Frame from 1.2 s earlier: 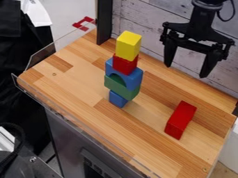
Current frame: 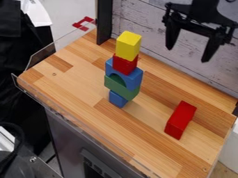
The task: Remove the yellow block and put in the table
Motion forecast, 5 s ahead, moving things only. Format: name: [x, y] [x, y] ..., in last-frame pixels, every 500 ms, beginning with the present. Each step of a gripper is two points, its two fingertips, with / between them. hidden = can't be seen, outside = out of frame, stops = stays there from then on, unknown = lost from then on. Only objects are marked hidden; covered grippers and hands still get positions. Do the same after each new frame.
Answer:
yellow cube: [129, 46] [129, 46] [129, 46] [129, 46] [129, 46] [129, 47] [129, 47] [122, 26] [93, 35] [96, 57] [98, 71]
black robot gripper: [169, 50]/[204, 62] [155, 25]/[191, 36] [133, 19]/[169, 28] [122, 24]/[159, 33] [118, 34]/[154, 42] [113, 42]/[146, 48] [117, 44]/[142, 49] [110, 23]/[135, 27] [81, 32]/[105, 33] [86, 57]/[107, 56] [87, 72]/[108, 69]

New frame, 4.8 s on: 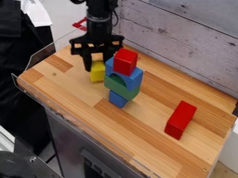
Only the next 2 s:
black robot gripper: [89, 71]/[108, 69] [85, 73]/[108, 69] [80, 59]/[109, 55] [105, 43]/[136, 45] [130, 27]/[164, 35]

